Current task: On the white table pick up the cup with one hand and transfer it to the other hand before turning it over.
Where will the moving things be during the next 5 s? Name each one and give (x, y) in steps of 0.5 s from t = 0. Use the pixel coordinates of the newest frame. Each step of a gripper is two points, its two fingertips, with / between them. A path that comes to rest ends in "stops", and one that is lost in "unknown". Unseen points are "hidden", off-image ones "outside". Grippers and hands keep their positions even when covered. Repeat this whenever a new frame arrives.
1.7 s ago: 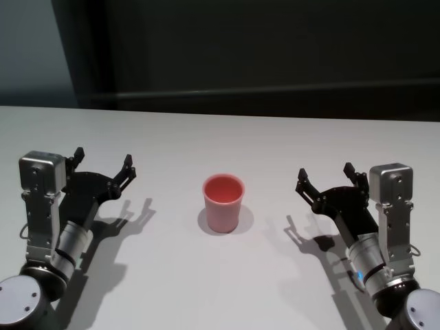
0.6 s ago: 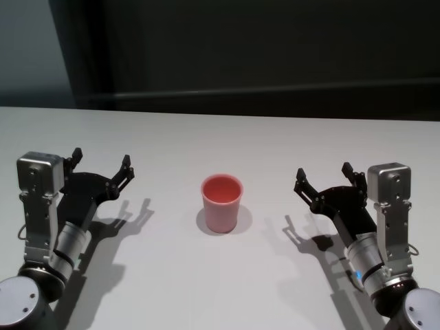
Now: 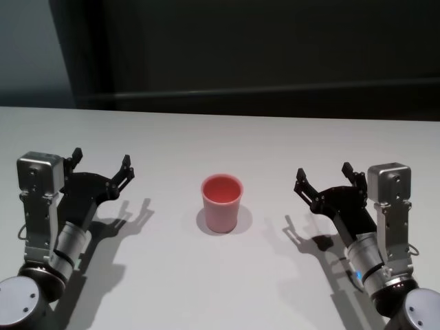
robot's left gripper: (77, 145)/(123, 152) (77, 145)/(123, 152) (77, 145)/(123, 152) (77, 145)/(123, 152) (77, 145)/(123, 152) (78, 146)/(123, 153) (78, 144)/(124, 155) (83, 131)/(127, 152) (104, 113)/(140, 150) (127, 106)/(149, 153) (150, 110)/(157, 160)

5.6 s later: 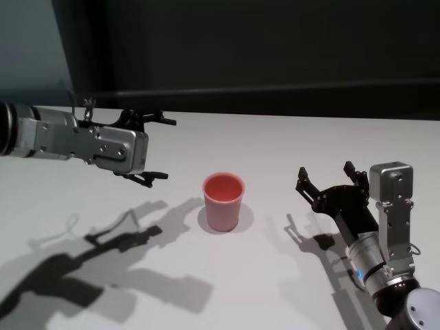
robot's left gripper: (176, 122)/(169, 172) (185, 138)/(168, 184) (197, 151)/(173, 193) (215, 157)/(184, 194) (228, 166)/(191, 198) (232, 173)/(194, 202) (235, 180)/(195, 206) (236, 184)/(196, 209) (235, 188)/(196, 212) (231, 193)/(191, 216) (230, 195)/(191, 218)

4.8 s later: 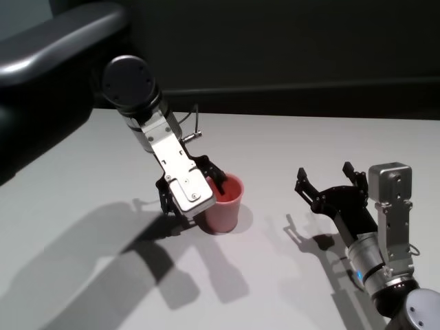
pink plastic cup: (223, 202) (223, 202) (223, 202) (221, 202) (217, 200) (218, 200) (224, 190) (230, 169) (234, 145) (239, 120) (244, 103)
robot's left gripper: (229, 194)/(190, 217) (231, 196)/(192, 219) (230, 199)/(196, 220) (224, 202)/(202, 216) (217, 205)/(208, 211) (215, 208)/(211, 210) (219, 203)/(216, 205) (223, 186)/(220, 189) (228, 162)/(227, 166) (239, 133)/(238, 137) (244, 109)/(244, 112)

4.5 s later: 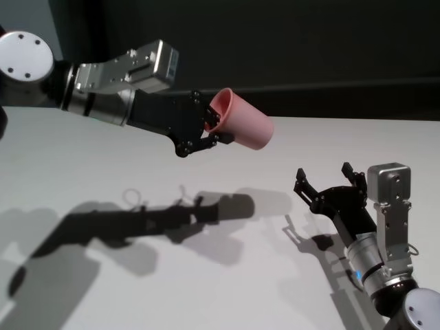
pink plastic cup: (239, 120) (244, 103) (249, 87) (253, 73) (253, 69) (249, 66) (242, 61) (243, 65) stops
robot's left gripper: (239, 133)/(238, 137) (244, 109)/(244, 112) (245, 89)/(246, 93) (250, 79)/(250, 82) (250, 77)/(251, 80) (247, 74)/(247, 78) (240, 70)/(241, 73) (240, 73)/(240, 77) stops

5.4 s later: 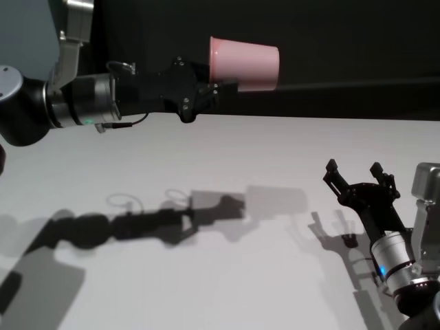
robot's right gripper: (332, 161)/(373, 164) (371, 149)/(408, 162) (401, 142)/(427, 166) (406, 139)/(421, 169) (404, 134)/(408, 167) (401, 127)/(396, 162) (395, 119)/(383, 155) (384, 112)/(368, 150) (367, 104)/(348, 143) (351, 92)/(333, 132) (336, 75)/(317, 117)

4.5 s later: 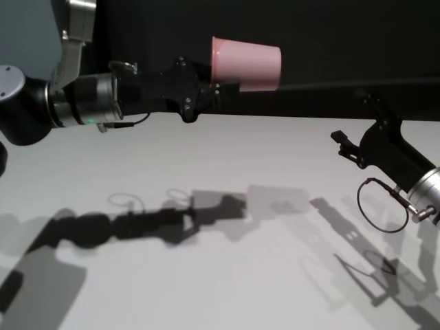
robot's right gripper: (351, 92)/(333, 132) (336, 75)/(317, 117) (321, 65)/(302, 108) (302, 61)/(285, 105) (288, 58)/(273, 103) (289, 51)/(273, 97) (292, 44)/(275, 90) (285, 44)/(269, 90) (277, 44)/(262, 90) (271, 42)/(256, 89) (270, 42)/(256, 89)

